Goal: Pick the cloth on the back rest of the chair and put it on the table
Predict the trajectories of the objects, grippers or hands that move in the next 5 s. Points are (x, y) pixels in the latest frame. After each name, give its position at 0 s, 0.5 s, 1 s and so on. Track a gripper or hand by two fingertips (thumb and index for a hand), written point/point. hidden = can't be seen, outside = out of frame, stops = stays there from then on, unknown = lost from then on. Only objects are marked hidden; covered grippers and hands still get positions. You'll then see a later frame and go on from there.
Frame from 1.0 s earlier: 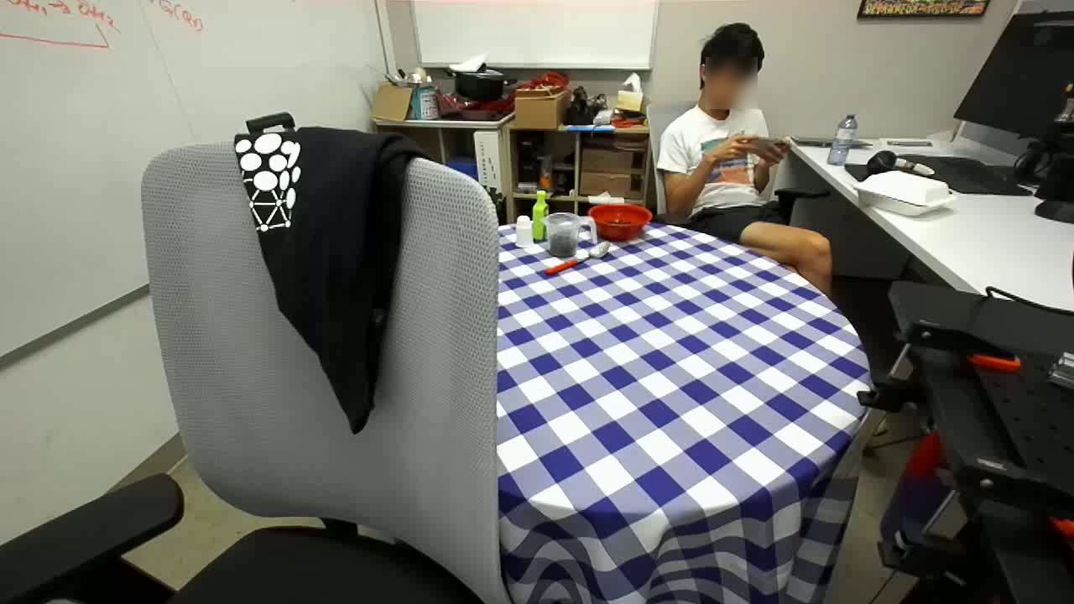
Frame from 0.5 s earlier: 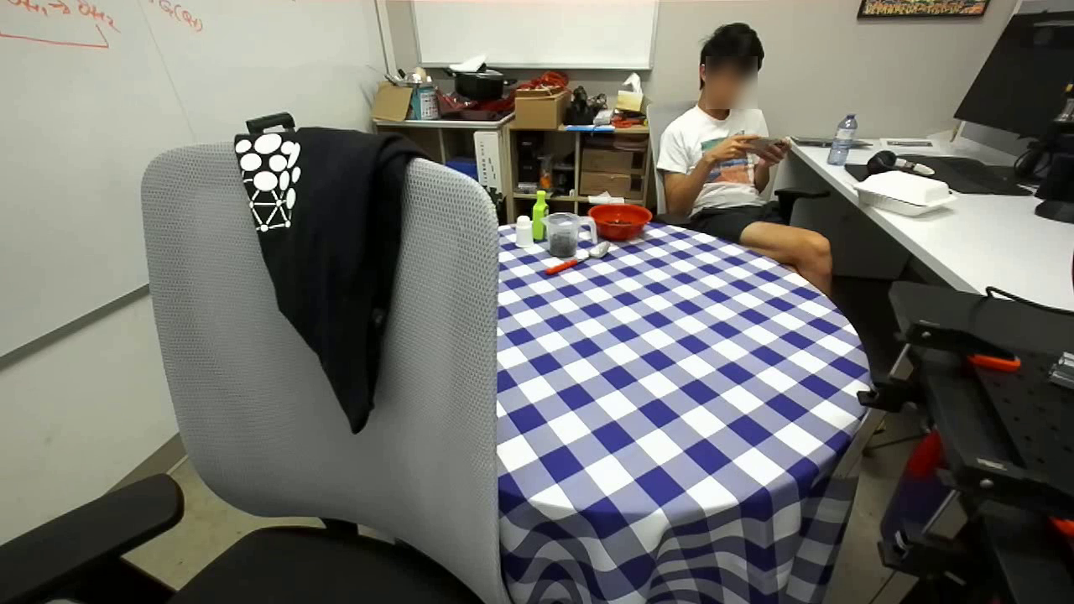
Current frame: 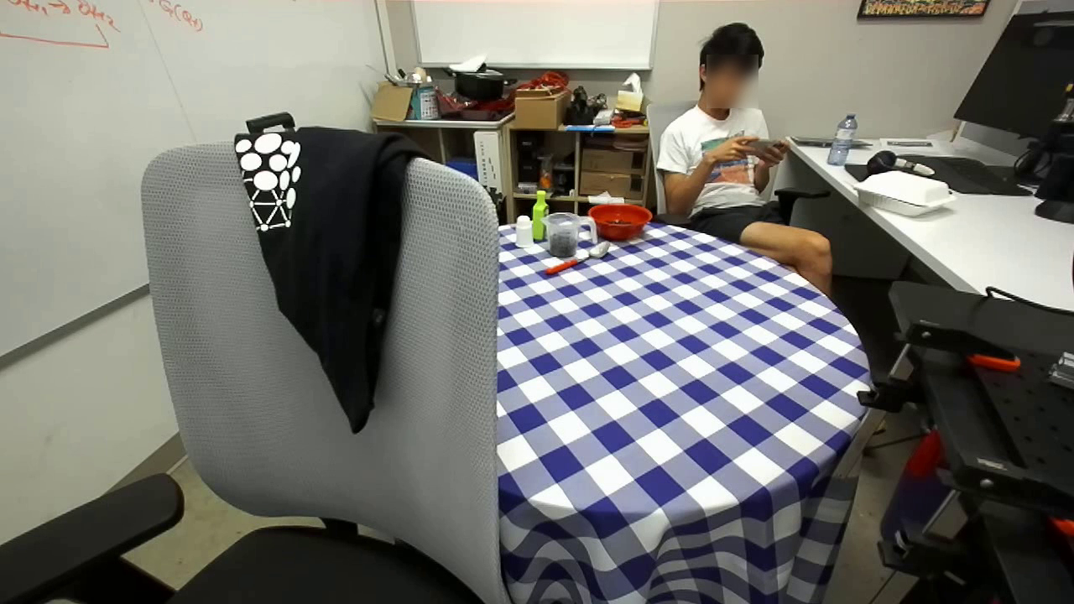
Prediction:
black T-shirt with white print: (337, 257) (337, 257) (337, 257) (337, 257) (337, 257) (337, 258) (337, 260) (343, 202) (409, 160) (500, 180) (534, 222)
hand on the right: (772, 143)/(762, 153) (772, 144)/(762, 153) (773, 144)/(765, 152) (780, 144)/(789, 147) (772, 147)/(782, 152) stops
gripper: outside outside (403, 39)/(265, 19) (400, 95)/(286, 87) (397, 135)/(292, 134) (402, 168)/(316, 171) (371, 175)/(340, 176) (344, 126)/(335, 125) outside outside (515, 7)/(507, 7)

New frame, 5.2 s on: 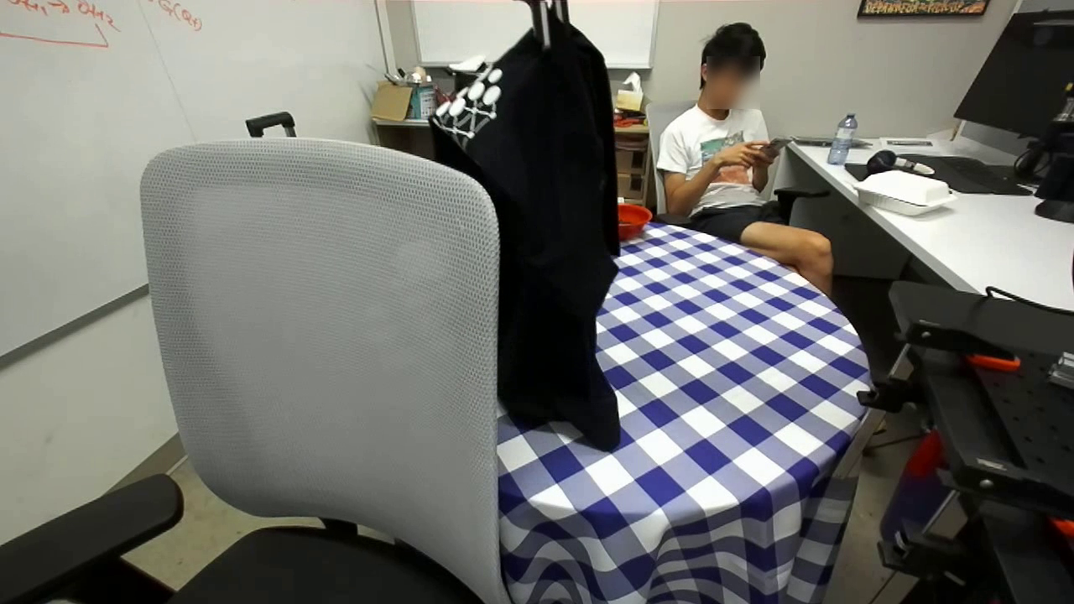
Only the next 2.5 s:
black T-shirt with white print: (539, 240) (605, 286) (621, 363) stops
gripper: (560, 51)/(552, 52) (668, 135)/(661, 137) (740, 167)/(701, 176) (772, 144)/(700, 156) (760, 106)/(686, 122) (776, 72)/(720, 91)

